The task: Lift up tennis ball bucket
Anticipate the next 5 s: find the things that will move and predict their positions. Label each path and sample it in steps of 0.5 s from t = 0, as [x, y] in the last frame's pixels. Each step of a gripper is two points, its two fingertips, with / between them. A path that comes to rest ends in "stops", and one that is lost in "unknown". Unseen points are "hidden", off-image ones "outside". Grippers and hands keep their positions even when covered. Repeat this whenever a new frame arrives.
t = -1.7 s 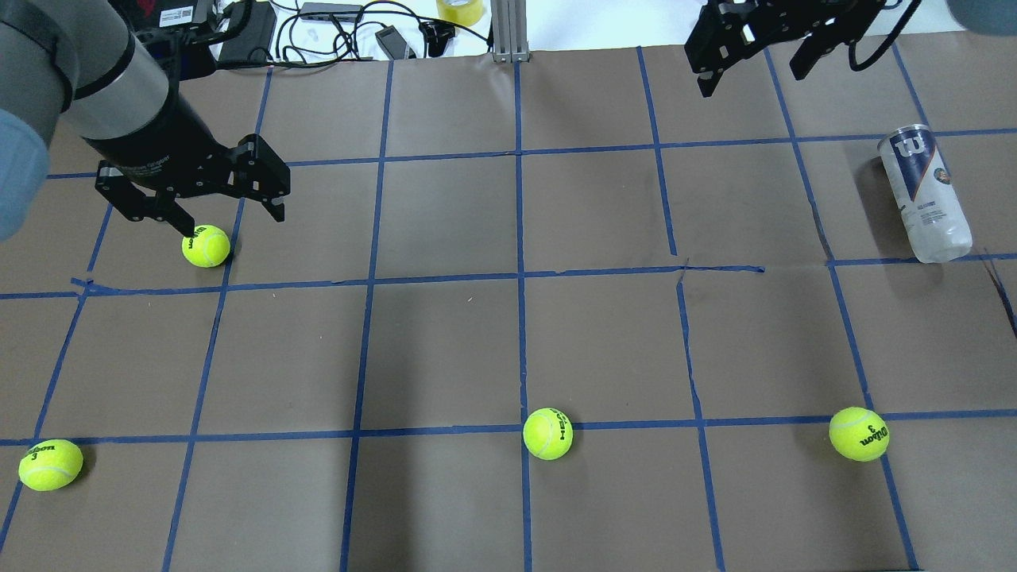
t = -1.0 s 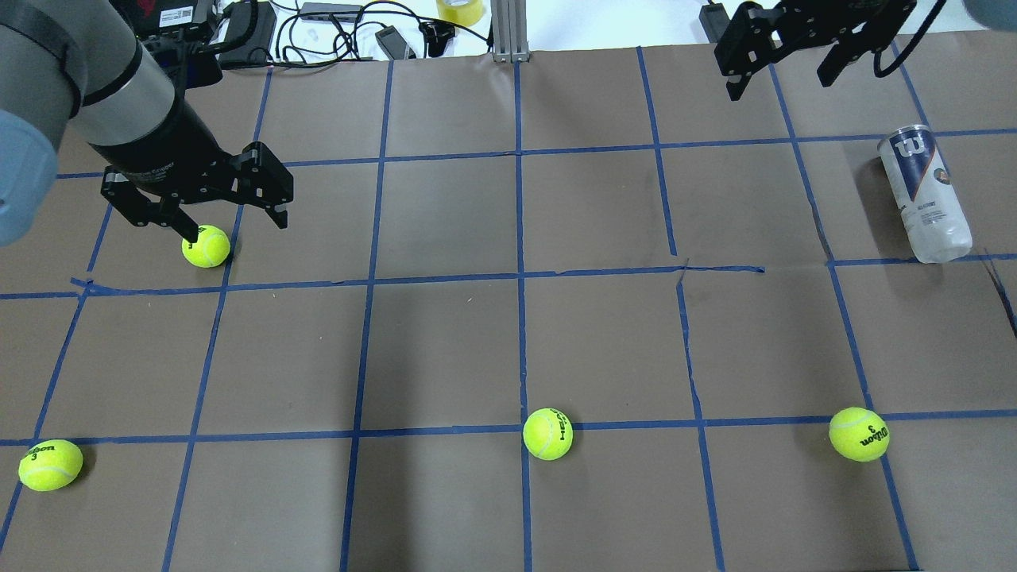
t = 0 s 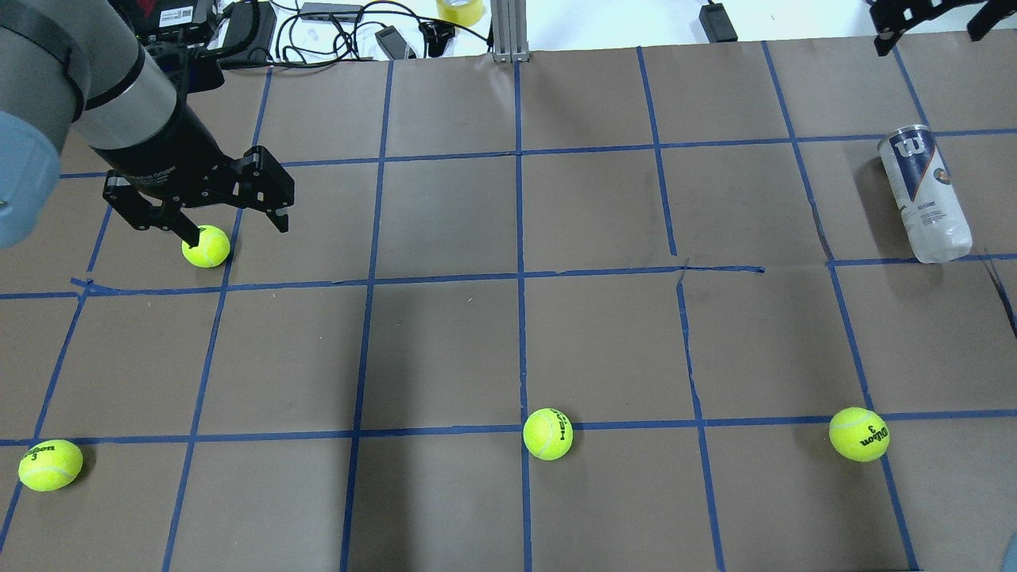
white and blue tennis ball can: [925, 192] [925, 192] [925, 192] [925, 192] [925, 192] [925, 194] [930, 191] [875, 178] [811, 164] [747, 150] [610, 179]
robot's right gripper: [879, 46]/[964, 33] [895, 50]/[966, 43] [883, 82]/[944, 77] [883, 120]/[940, 117] [876, 136]/[931, 134] [875, 150]/[929, 147] [883, 146]/[928, 142] [885, 124]/[931, 117] [798, 108]/[837, 96] [645, 128]/[674, 101] [508, 191]/[520, 151]

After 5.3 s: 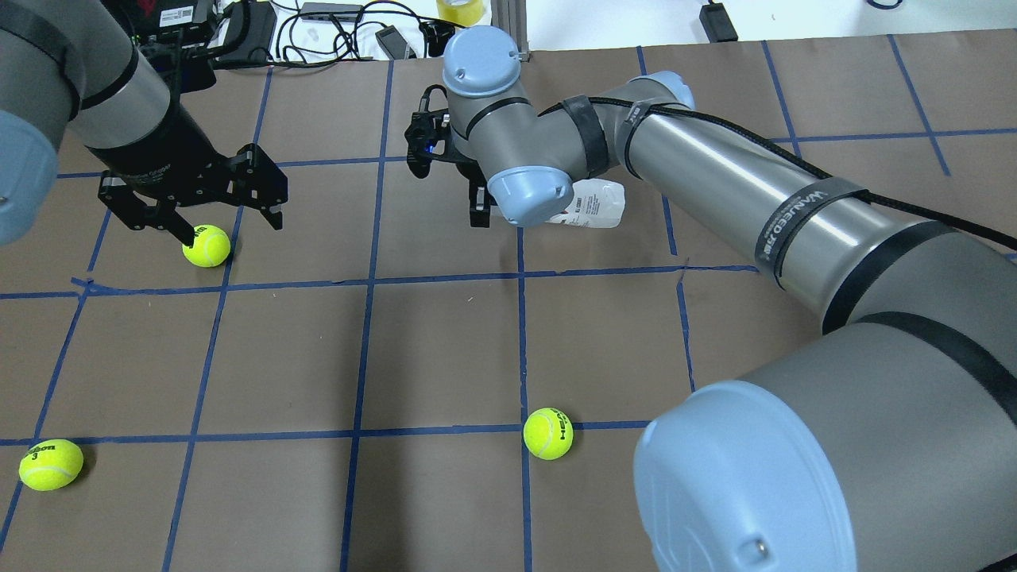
white and blue tennis ball can: [551, 200] [519, 226] [502, 239] [493, 241] [493, 241] [493, 241] [493, 241] [493, 241] [491, 236] [480, 208] [469, 180]
robot's left gripper: [194, 239]/[275, 223] [192, 240]/[273, 225] [191, 239]/[272, 224] [189, 232]/[270, 216] [218, 209]/[291, 190] [305, 186]/[361, 159] [370, 195]/[413, 166] [406, 223]/[442, 194] [431, 241]/[468, 213] [445, 237]/[474, 215] [445, 154]/[449, 150]
robot's right gripper: [482, 216]/[485, 175] [450, 244]/[451, 202] [434, 255]/[437, 211] [437, 216]/[444, 164] [549, 152]/[568, 102] [712, 84]/[758, 38] [731, 91]/[799, 63] [709, 89]/[794, 73] [671, 130]/[752, 126] [665, 121]/[746, 120] [678, 119]/[762, 117]

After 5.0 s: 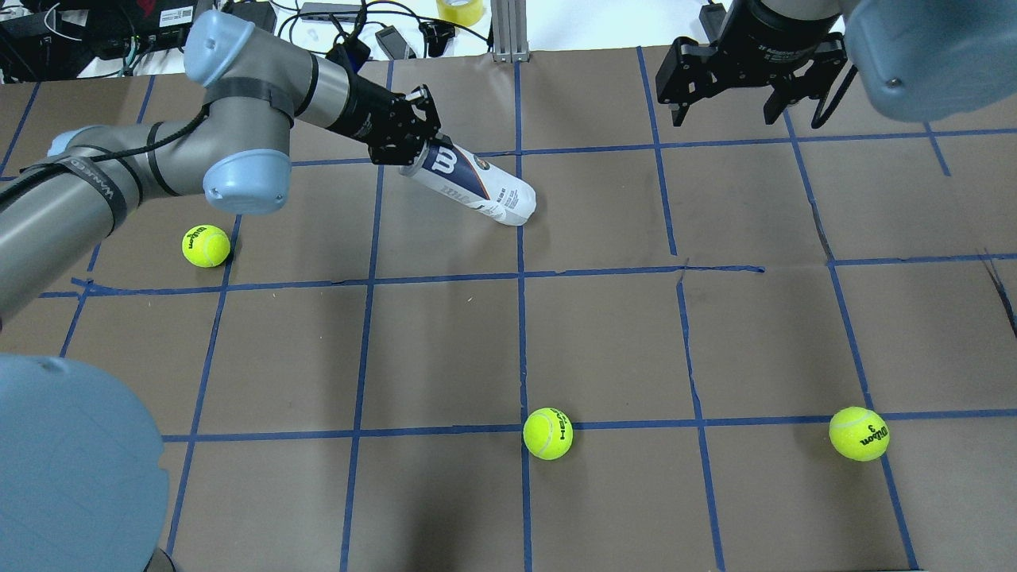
white and blue tennis ball can: [469, 180] [429, 167] [390, 154] [380, 150] [400, 155] [416, 160] stops
robot's left gripper: [444, 150]/[448, 147] [395, 66]/[398, 63] [370, 103]/[374, 103] [398, 117]/[402, 118] [412, 126]/[416, 127] [429, 134]/[433, 135] [434, 139]/[441, 141] [411, 124]/[449, 135] [321, 87]/[396, 92] [203, 118]/[282, 110] [152, 164]/[232, 149]
robot's right gripper: [678, 118]/[762, 117] [680, 120]/[765, 118] [680, 127]/[764, 126] [681, 143]/[766, 142] stops

